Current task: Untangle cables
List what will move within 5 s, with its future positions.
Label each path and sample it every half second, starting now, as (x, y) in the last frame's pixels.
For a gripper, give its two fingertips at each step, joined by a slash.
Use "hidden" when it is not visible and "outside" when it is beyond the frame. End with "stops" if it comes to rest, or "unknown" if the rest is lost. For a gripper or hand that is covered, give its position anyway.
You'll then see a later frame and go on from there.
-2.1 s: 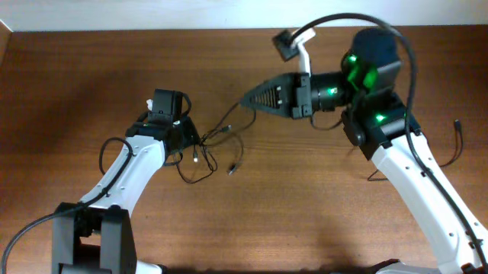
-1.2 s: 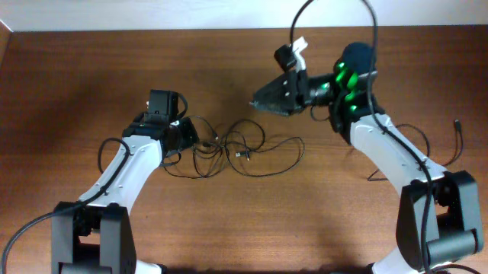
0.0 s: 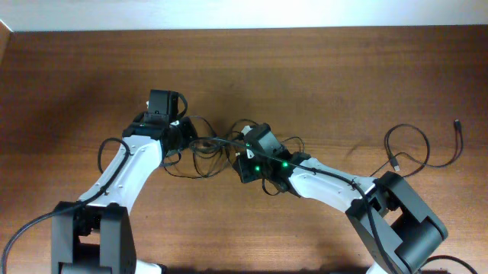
thin black USB cable: (238, 154) (237, 154) (230, 153) (232, 155) (233, 142) (239, 145) (246, 158) (248, 168) (248, 176) stops
thicker black USB cable: (229, 148) (229, 148) (230, 151) (239, 160) (241, 163) (239, 161) (235, 165) (228, 171) stops
robot's left gripper: (185, 137)/(185, 137) (185, 137)/(185, 137) (185, 137)/(185, 137) (181, 138)/(181, 138) (181, 138)/(181, 138) (181, 138)/(181, 138) (173, 140)/(173, 140) (136, 148)/(136, 148) (147, 142)/(147, 142) (159, 133)/(159, 133) (163, 133)/(163, 133)
robot's right gripper: (234, 166)/(243, 164) (222, 172)/(233, 167) (224, 170)/(224, 170) (246, 150)/(246, 150) (225, 130)/(225, 130) (293, 108)/(293, 108) (322, 144)/(322, 144) (367, 141)/(367, 141) (299, 175)/(299, 175) (271, 174)/(271, 174) (258, 167)/(274, 169)

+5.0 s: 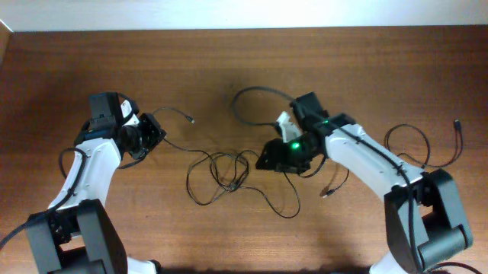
thin black USB cable: (249, 175) (245, 173) (242, 171) (241, 169) (241, 168) (239, 171) (239, 171) (239, 172) (239, 173) (240, 174) (244, 173)
thicker black USB cable: (227, 172) (227, 172) (227, 172) (227, 170) (227, 168) (223, 175) (223, 176) (223, 178) (221, 184) (217, 183) (215, 165)
robot's right gripper: (258, 167)/(274, 169) (278, 162)/(315, 164) (232, 145)/(253, 135) (231, 153)/(233, 151) (232, 153)/(232, 153) (219, 163)/(223, 160) (214, 159)/(222, 154) (216, 149)/(224, 143) (210, 178)/(219, 171) (206, 190)/(214, 184) (207, 166)/(207, 166)

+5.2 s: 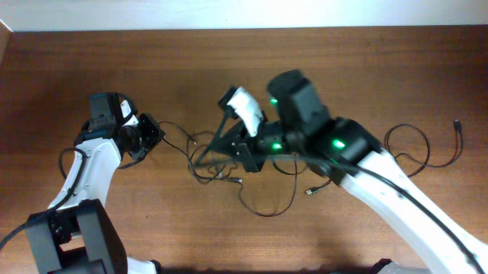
thicker black USB cable: (213, 158) (240, 107) (313, 84) (375, 110) (363, 124) stops
robot's right gripper: (214, 146)/(214, 145) (272, 67)/(272, 67) (341, 7)/(341, 7) (403, 61)/(404, 61) (364, 93)/(364, 93) (338, 104)/(365, 118) (354, 107)/(360, 109) (365, 114)/(367, 115) (381, 106)/(381, 106) (345, 112)/(347, 112) (348, 110)/(362, 114)

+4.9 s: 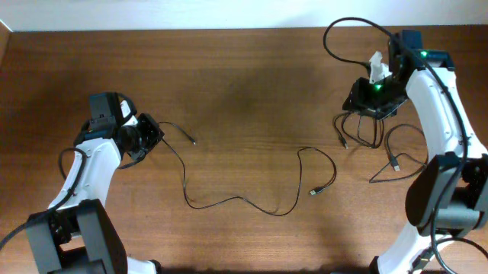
thin black USB cable: (247, 179) (247, 179) (247, 179) (247, 179) (246, 179) (245, 179) (226, 171) (217, 166) (223, 175) (217, 179) (211, 176)
thicker black USB cable: (361, 126) (362, 127) (368, 134) (372, 128) (372, 125) stops
robot's right gripper: (344, 108)/(358, 112) (348, 110)/(348, 110) (351, 131)/(352, 131) (350, 113)/(386, 119) (300, 159)/(329, 167) (287, 152)/(313, 157) (253, 146)/(253, 146) (256, 157)/(257, 157) (275, 160)/(276, 160) (227, 193)/(242, 181) (205, 210)/(218, 185)

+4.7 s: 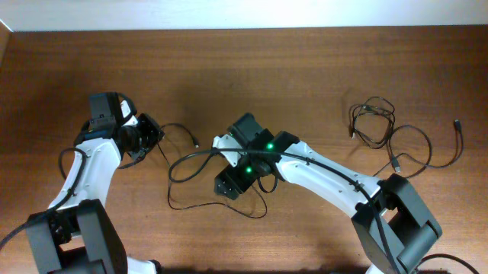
thin black USB cable: (213, 178) (210, 175) (207, 170) (215, 147) (221, 135) (215, 151) (215, 150) (217, 147) (224, 151) (235, 166) (240, 172)
robot's left gripper: (160, 135)/(161, 133) (160, 135)/(161, 133) (160, 135)/(161, 133) (169, 129)/(169, 129) (174, 144)/(191, 132) (183, 133)/(198, 123) (196, 132)/(204, 128) (212, 124)/(212, 124) (210, 143)/(210, 143) stops
robot's right gripper: (216, 192)/(233, 175) (205, 214)/(217, 188) (210, 201)/(213, 194) (224, 154)/(225, 154) (219, 174)/(220, 174) (216, 192)/(217, 192) (217, 192)/(217, 192) (216, 170)/(216, 170) (216, 149)/(219, 150) (219, 160)/(237, 160) (248, 161)/(278, 158)

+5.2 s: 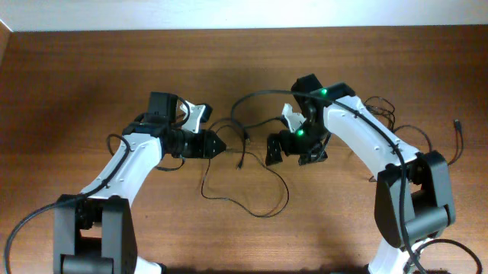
thin black USB cable: (241, 172) (240, 169) (240, 169) (239, 169) (238, 172) (233, 184) (233, 184) (233, 186) (231, 170) (229, 155) (258, 129)
robot's left gripper: (214, 147)/(224, 147) (199, 130)/(229, 131) (146, 137)/(173, 117) (132, 142)/(159, 121) stops
robot's right gripper: (268, 163)/(298, 163) (267, 173)/(296, 173) (236, 155)/(263, 146) (215, 121)/(230, 112) (228, 136)/(245, 125) (244, 172)/(262, 161) (202, 175)/(227, 157) (214, 211)/(233, 185) (203, 215)/(214, 198) (206, 145)/(207, 145) (241, 121)/(245, 120)

